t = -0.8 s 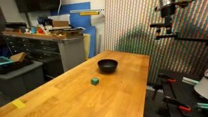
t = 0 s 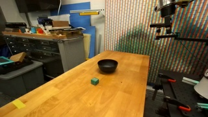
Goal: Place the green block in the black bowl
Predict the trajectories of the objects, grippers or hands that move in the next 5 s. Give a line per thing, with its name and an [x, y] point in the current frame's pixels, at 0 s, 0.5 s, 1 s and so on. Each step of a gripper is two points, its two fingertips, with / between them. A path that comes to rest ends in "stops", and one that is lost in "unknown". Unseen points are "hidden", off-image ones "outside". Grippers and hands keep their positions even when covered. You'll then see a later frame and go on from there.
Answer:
green block: [95, 81] [95, 81] [95, 81] [95, 81] [95, 81] [95, 81] [95, 81] [95, 81] [95, 81] [95, 81] [93, 76]
gripper: [169, 33]/[169, 34] [166, 34]/[166, 35] [152, 37]/[150, 39] [140, 44]/[135, 47] [126, 51]/[120, 54] [115, 60]/[107, 63] [107, 67]/[99, 71] [102, 74]/[94, 79] [99, 79]/[92, 84] [97, 80]/[93, 83] [95, 76]/[91, 78]

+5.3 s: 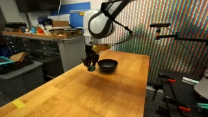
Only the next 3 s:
green block: [92, 69] [97, 59] [102, 60] [106, 63] [107, 67] stops
gripper: [93, 69]/[89, 71] [98, 59]/[94, 60] [105, 58]/[101, 59] [107, 64]/[104, 65] [109, 66]/[104, 68] [109, 60]/[101, 62] [109, 54]/[100, 56]

